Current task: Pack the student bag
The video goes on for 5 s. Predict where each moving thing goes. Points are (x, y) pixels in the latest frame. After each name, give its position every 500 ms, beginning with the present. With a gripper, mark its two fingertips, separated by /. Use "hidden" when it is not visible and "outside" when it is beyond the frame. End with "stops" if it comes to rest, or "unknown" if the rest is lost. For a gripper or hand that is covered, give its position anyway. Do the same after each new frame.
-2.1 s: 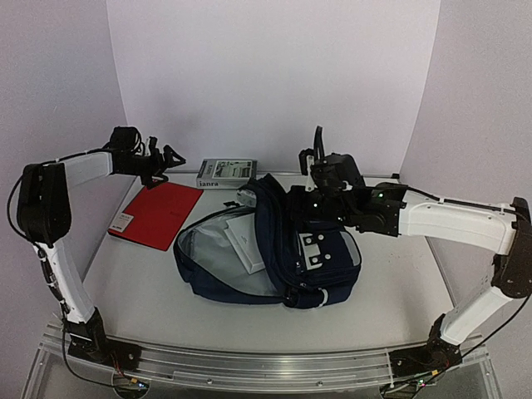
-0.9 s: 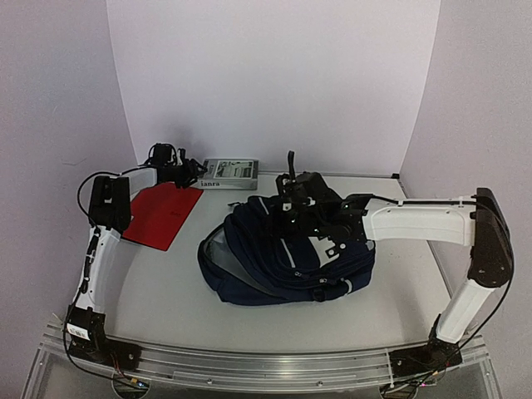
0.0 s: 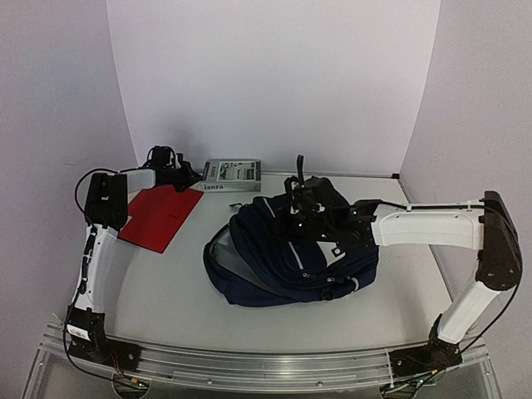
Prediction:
navy backpack: (293, 248) (304, 247) (313, 248) (315, 250) (314, 251) (313, 252) (313, 253) (313, 253) (313, 253) (315, 253) (319, 254)
grey ianra book: (231, 175) (217, 177) (202, 211) (198, 223) (198, 226) (198, 229) (197, 231) (196, 231) (199, 228) (197, 227) (191, 227)
left gripper: (203, 177)/(199, 181) (192, 164)/(187, 170) (170, 210)/(165, 216) (167, 225)/(159, 235) (169, 229)/(159, 245) (172, 234)/(159, 254) (173, 235)/(161, 258) (174, 235)/(163, 258) (175, 231)/(165, 253) (174, 228)/(164, 246) (170, 225)/(160, 240)
right gripper: (271, 221)/(274, 226) (283, 227)/(286, 232) (289, 230)/(292, 235) (274, 228)/(277, 234) (251, 225)/(254, 231) (228, 221)/(231, 229) (223, 221)/(227, 228) (227, 222)/(231, 228) (231, 221)/(235, 226) (230, 220)/(236, 226) (226, 220)/(235, 227)

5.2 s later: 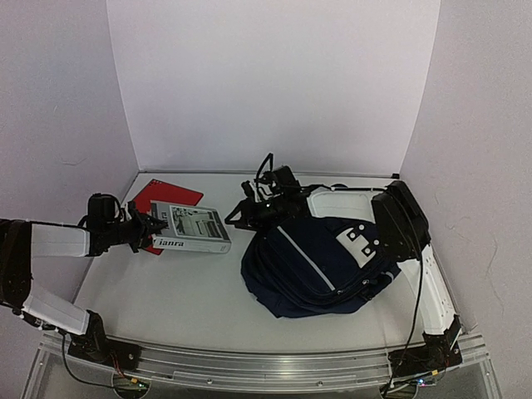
navy backpack: (321, 254) (321, 254) (321, 254) (321, 254) (321, 244) (308, 239) (292, 238) (288, 235) (281, 232) (277, 232) (282, 232)
grey ianra book: (189, 227) (181, 217) (177, 220) (178, 216) (197, 226) (212, 228) (235, 228) (270, 224) (272, 227) (268, 230) (276, 227)
left gripper: (168, 224)/(158, 237) (161, 213)/(151, 227) (157, 216)/(147, 229) (156, 211)/(146, 225) (172, 218)/(162, 231) (186, 219)/(174, 234) (209, 220)/(198, 235) (242, 216)/(233, 231) (246, 212)/(238, 227) (237, 222)/(228, 233) (239, 223)/(229, 234)
right gripper: (224, 220)/(235, 227) (248, 197)/(261, 207) (273, 253)/(285, 262) (275, 272)/(284, 278) (284, 221)/(289, 226) (285, 187)/(287, 192) (278, 182)/(281, 187) (276, 177)/(279, 182) (273, 174)/(275, 179) (269, 173)/(272, 178) (267, 175)/(269, 180)

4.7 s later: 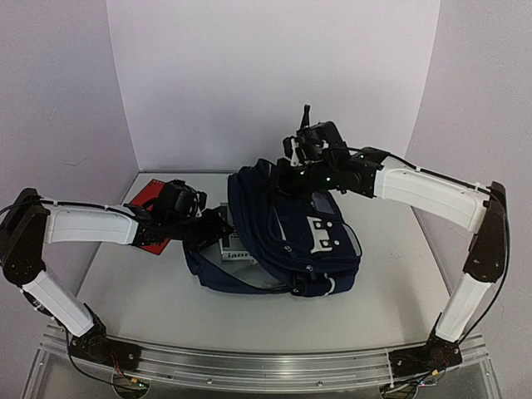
navy backpack: (276, 233) (286, 232) (289, 228) (290, 228) (283, 229) (280, 231) stops
grey ianra book: (269, 231) (280, 224) (285, 219) (287, 223) (278, 225) (271, 230) stops
left gripper: (234, 228)/(224, 237) (242, 219)/(232, 232) (247, 216)/(236, 229) (253, 224)/(239, 238) (235, 208)/(220, 228) (174, 204)/(152, 227) (138, 216)/(123, 239) (118, 228)/(109, 249) (120, 229)/(113, 246) (122, 230)/(116, 242) (122, 224)/(118, 231)

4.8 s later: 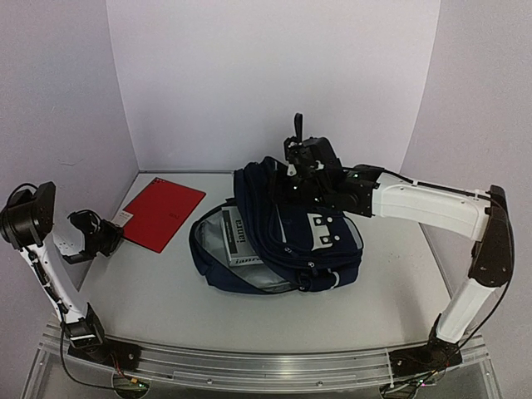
navy backpack: (279, 231) (279, 231) (277, 244) (277, 245) (279, 246) (281, 247) stops
red folder: (157, 214) (156, 206) (137, 184) (163, 157) (175, 169) (185, 183) (195, 197) (202, 203) (210, 210) (221, 221) (238, 238)
left gripper: (124, 229)/(119, 237) (119, 214)/(117, 218) (103, 170)/(100, 174) (116, 132)/(114, 136) (128, 136)/(126, 140) (140, 142)/(138, 146) (152, 149)/(150, 152) (151, 153)/(148, 162) (150, 158)/(146, 173) (150, 167)/(144, 187) (174, 214)/(165, 235)
right gripper: (268, 183)/(270, 188) (268, 184)/(270, 189) (254, 184)/(263, 199) (247, 176)/(260, 190) (244, 182)/(256, 195) (241, 190)/(252, 200) (238, 197)/(248, 206) (246, 188)/(253, 196) (254, 179)/(259, 184) (263, 172)/(265, 176) (270, 181)/(272, 185)

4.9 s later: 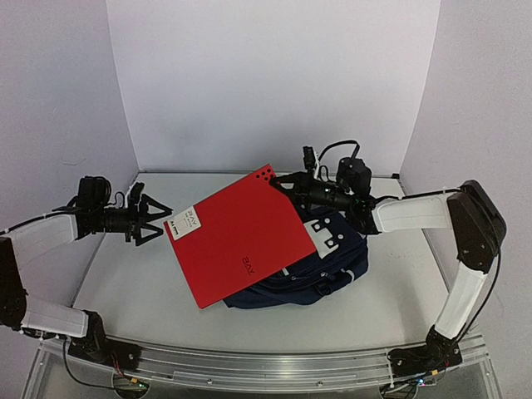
navy backpack: (283, 249) (283, 249) (283, 249) (283, 249) (283, 249) (283, 249) (283, 249) (285, 242) (287, 233) (289, 225) (288, 225)
red folder: (238, 238) (242, 239) (243, 239) (244, 234) (235, 221) (212, 205) (176, 188) (168, 188) (170, 193) (175, 201) (193, 218)
left gripper: (173, 211)/(164, 232) (182, 233)/(175, 252) (203, 244)/(194, 261) (196, 234)/(193, 239) (187, 212)/(184, 216) (169, 194)/(167, 197) (144, 178)/(141, 182) (135, 176)/(133, 181) (133, 180)/(131, 184) (133, 186)/(132, 190) (148, 203)/(147, 208)
right gripper: (269, 180)/(272, 185) (274, 186)/(276, 190) (275, 187)/(278, 191) (280, 184)/(283, 188) (282, 183)/(291, 196) (273, 206)/(283, 220) (254, 250)/(263, 258) (258, 235)/(265, 241) (270, 198)/(275, 204) (280, 169)/(282, 174) (279, 169)/(281, 174)

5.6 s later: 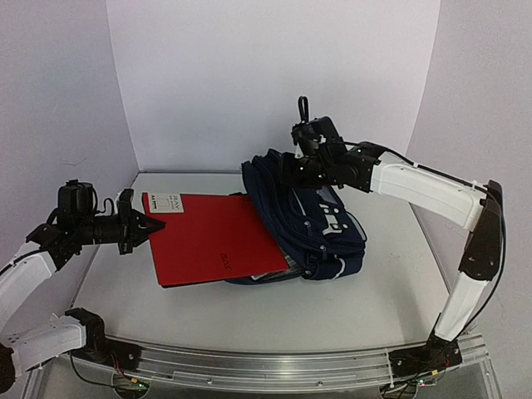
navy backpack: (286, 224) (282, 227) (275, 224) (267, 221) (265, 224) (263, 229) (263, 229) (258, 228) (257, 229) (269, 235) (270, 236)
grey ianra book: (282, 238) (277, 241) (268, 238) (259, 235) (255, 236) (252, 239) (252, 239) (249, 239) (255, 240) (279, 241) (281, 241)
red folder: (212, 239) (237, 231) (257, 223) (277, 214) (278, 214) hidden hidden hidden hidden hidden hidden
left gripper: (165, 223)/(164, 227) (192, 219)/(190, 223) (217, 214)/(215, 219) (241, 209)/(239, 214) (234, 194)/(222, 210) (179, 209)/(157, 230) (189, 207)/(168, 226) (193, 220)/(181, 231) (203, 236)/(199, 240) (208, 236)/(191, 247) (211, 211)/(189, 227)
right gripper: (278, 169)/(280, 174) (275, 169)/(278, 174) (265, 166)/(268, 171) (254, 162)/(257, 167) (254, 171)/(257, 176) (256, 148)/(265, 167) (326, 204)/(344, 218) (313, 215)/(324, 225) (301, 218)/(306, 225) (323, 176)/(341, 194) (332, 212)/(353, 233)

